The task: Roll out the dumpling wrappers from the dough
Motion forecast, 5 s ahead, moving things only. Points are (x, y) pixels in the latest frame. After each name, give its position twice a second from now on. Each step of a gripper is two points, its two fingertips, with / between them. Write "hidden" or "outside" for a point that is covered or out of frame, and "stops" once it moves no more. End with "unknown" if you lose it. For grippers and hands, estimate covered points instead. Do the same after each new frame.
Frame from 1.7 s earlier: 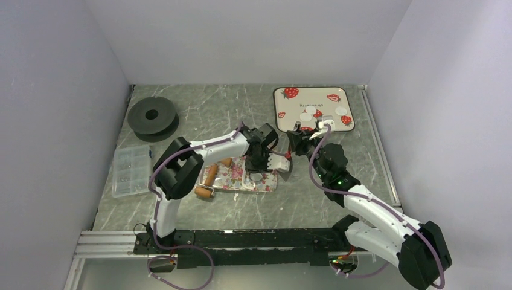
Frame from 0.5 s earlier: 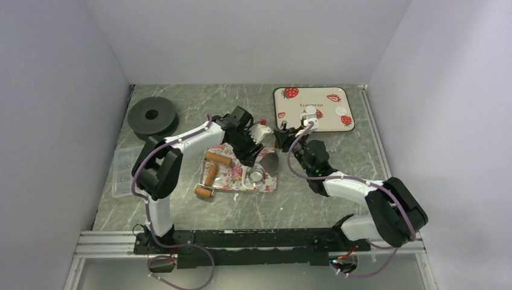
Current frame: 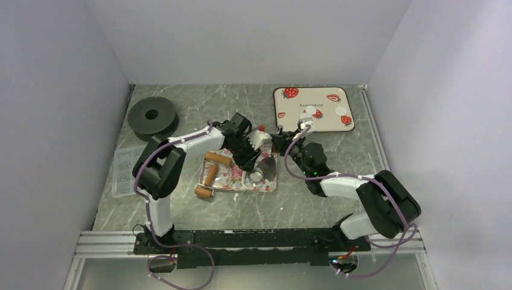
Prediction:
metal scraper with wooden handle: (270, 163) (272, 161) (276, 158) (280, 156) (282, 157) (285, 160) (291, 164) (292, 167) (288, 168) (281, 169) (275, 169)
robot's left gripper: (250, 167)/(253, 171) (253, 170)/(254, 173) (253, 172)/(254, 175) (260, 166)/(260, 169) (257, 169)/(258, 173) (258, 172)/(258, 172) (265, 165)/(265, 165) (265, 168)/(266, 171) (262, 164)/(263, 169) (262, 165)/(263, 169) (263, 170)/(263, 171)
robot's right gripper: (271, 134)/(275, 133) (273, 135)/(277, 133) (272, 134)/(277, 132) (280, 128)/(285, 126) (284, 128)/(290, 126) (287, 132)/(293, 130) (297, 137)/(302, 136) (293, 142)/(299, 140) (287, 143)/(292, 139) (281, 144)/(286, 139) (276, 152)/(279, 146)

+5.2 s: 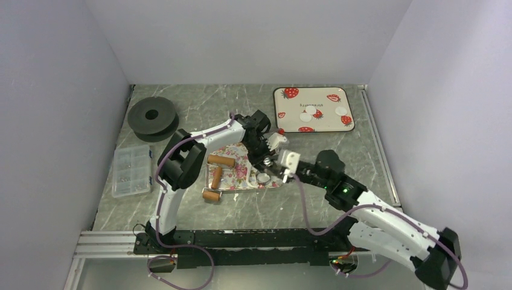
metal ring cutter: (263, 178) hidden hidden hidden hidden (247, 158) (234, 149) stops
metal scraper with wooden handle: (272, 169) hidden hidden hidden (276, 147) (282, 166) (282, 175) hidden hidden hidden hidden
robot's left gripper: (263, 171)/(263, 172) (264, 172)/(265, 172) (265, 172)/(265, 172) (268, 168)/(268, 168) (263, 164)/(263, 164) (243, 147)/(243, 147) (232, 146)/(232, 146) (230, 141)/(234, 145) (203, 148)/(209, 153) (202, 164)/(208, 166) (205, 166)/(209, 168)
robot's right gripper: (263, 164)/(265, 157) (248, 176)/(248, 169) (241, 184)/(240, 178) (236, 183)/(235, 176) (246, 156)/(249, 149) (286, 133)/(292, 131) (279, 138)/(284, 135) (264, 136)/(268, 132) (260, 139)/(264, 135) (260, 140)/(263, 136) (254, 136)/(257, 132)

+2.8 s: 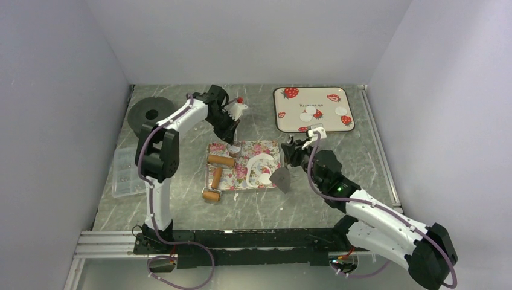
robot's left gripper: (233, 144)/(233, 144) (231, 144)/(234, 148) (213, 139)/(218, 144) (200, 162)/(207, 166) (204, 166)/(209, 168) (205, 166)/(209, 168) stops
robot's right gripper: (283, 143)/(288, 142) (268, 136)/(272, 132) (262, 137)/(265, 133) (260, 141)/(263, 136) (257, 136)/(260, 132) (254, 131)/(257, 126) (259, 132)/(263, 128) (259, 137)/(262, 133) (258, 144)/(262, 139) (264, 141)/(269, 136) (262, 142)/(266, 138)

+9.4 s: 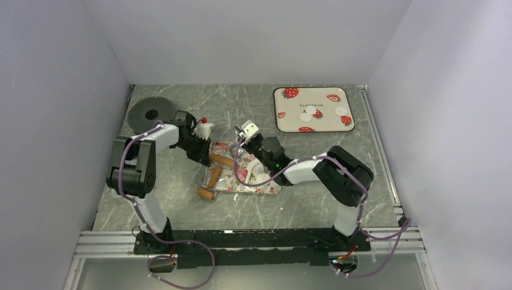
robot's right gripper: (238, 134)/(243, 130) (236, 132)/(240, 128) (244, 140)/(248, 136) (226, 132)/(230, 128) (225, 137)/(229, 133) (236, 144)/(240, 140) (226, 143)/(230, 138) (221, 153)/(223, 148) (221, 154)/(223, 148) (225, 136)/(229, 132) (232, 127)/(237, 124)

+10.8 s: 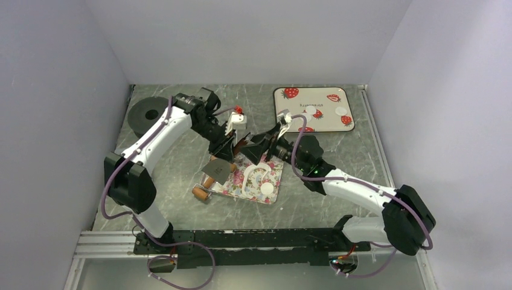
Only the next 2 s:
metal scraper with wooden handle: (223, 163) (223, 165) (231, 167) (245, 169) (258, 171)
robot's left gripper: (235, 159)/(234, 161) (236, 160)/(235, 162) (234, 151)/(235, 160) (207, 150)/(214, 156) (203, 161)/(207, 162)
robot's right gripper: (238, 147)/(249, 138) (233, 145)/(239, 140) (239, 148)/(242, 145) (255, 153)/(257, 147) (255, 169)/(255, 162)

